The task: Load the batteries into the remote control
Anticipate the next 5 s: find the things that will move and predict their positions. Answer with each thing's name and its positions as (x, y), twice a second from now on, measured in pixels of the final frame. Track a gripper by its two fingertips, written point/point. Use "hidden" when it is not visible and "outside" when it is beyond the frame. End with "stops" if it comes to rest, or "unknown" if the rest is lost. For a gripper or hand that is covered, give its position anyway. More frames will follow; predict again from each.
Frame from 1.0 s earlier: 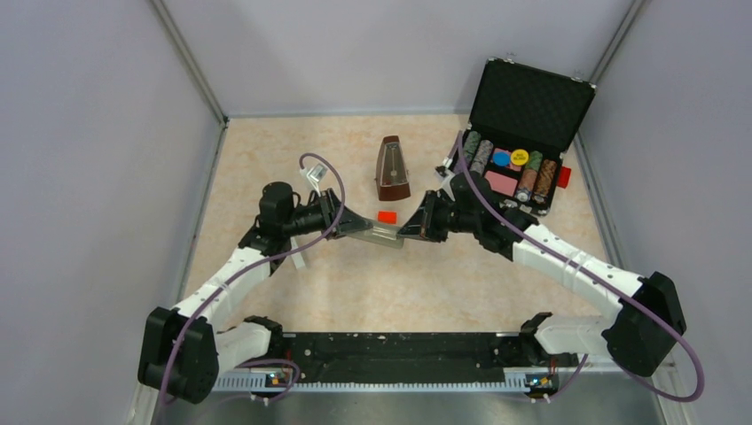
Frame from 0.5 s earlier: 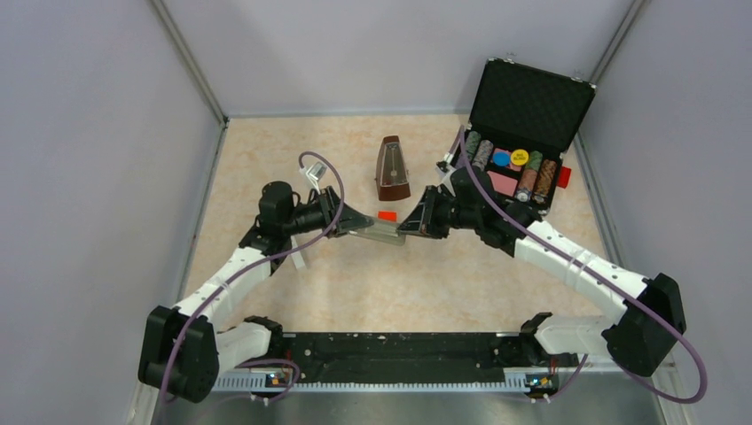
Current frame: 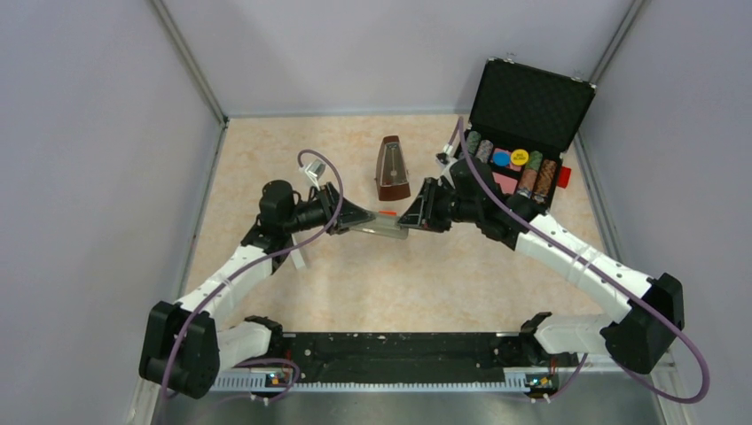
gray remote control: (381, 225) (381, 223) (381, 220) (379, 217) (376, 223) (374, 235) (373, 241) (379, 250) (391, 259) (417, 257) (423, 256)
robot's left gripper: (372, 218)/(374, 215) (372, 214)/(373, 211) (372, 212)/(373, 209) (371, 209)/(372, 206) (366, 214)/(368, 214) (365, 225)/(365, 228) (365, 229)/(365, 233) (366, 230)/(366, 233) (335, 212)/(357, 209) (315, 225)/(341, 216) (297, 241)/(325, 233)
robot's right gripper: (399, 221)/(404, 223) (400, 218)/(416, 223) (394, 219)/(411, 225) (395, 218)/(402, 221) (394, 217)/(410, 220) (386, 228)/(390, 210) (374, 248)/(375, 239) (372, 249)/(372, 247) (392, 263)/(395, 262) (416, 261)/(421, 261) (428, 239)/(459, 242)

